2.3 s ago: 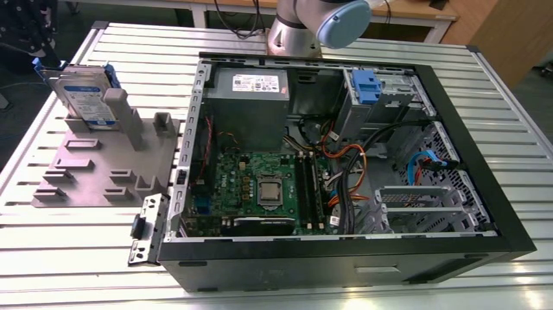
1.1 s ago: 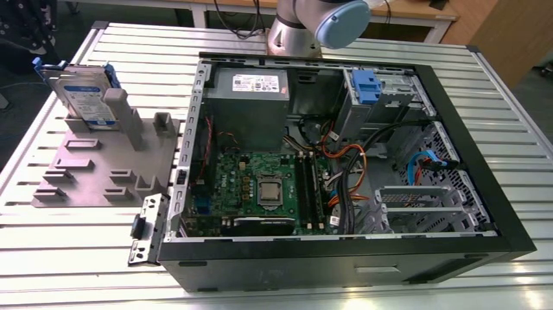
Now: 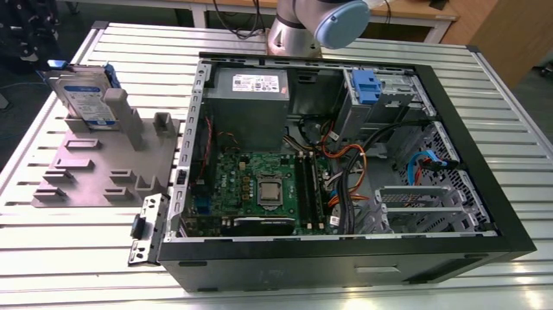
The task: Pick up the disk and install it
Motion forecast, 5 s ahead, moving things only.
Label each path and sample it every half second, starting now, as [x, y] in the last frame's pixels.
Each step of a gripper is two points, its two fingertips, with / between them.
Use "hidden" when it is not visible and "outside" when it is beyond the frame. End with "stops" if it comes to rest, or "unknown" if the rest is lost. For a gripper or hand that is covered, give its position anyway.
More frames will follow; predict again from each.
gripper: [58, 54]/[45, 68] [58, 55]/[46, 69] [59, 56]/[48, 69] [60, 57]/[49, 71] [61, 60]/[50, 74] [63, 63]/[53, 77] [64, 66]/[54, 80] [64, 69]/[55, 83] stops

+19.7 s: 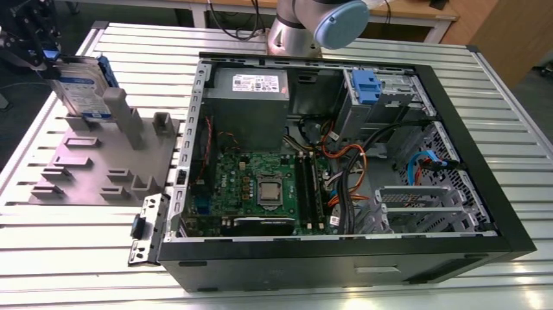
gripper: [61, 65]/[53, 75] [60, 64]/[52, 74] [59, 63]/[51, 73] [58, 60]/[50, 70] [57, 59]/[49, 70] [57, 59]/[49, 69] [56, 58]/[49, 68] stops

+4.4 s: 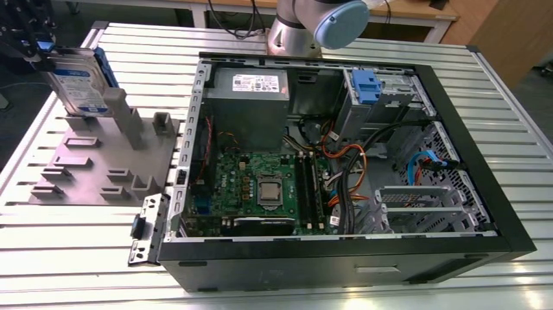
gripper: [56, 57]/[48, 67] [55, 55]/[47, 65] [54, 54]/[46, 64] [54, 54]/[46, 64] [54, 53]/[45, 64] [53, 53]/[45, 63] [53, 52]/[45, 62] [52, 51]/[44, 61] [51, 49]/[43, 60] stops

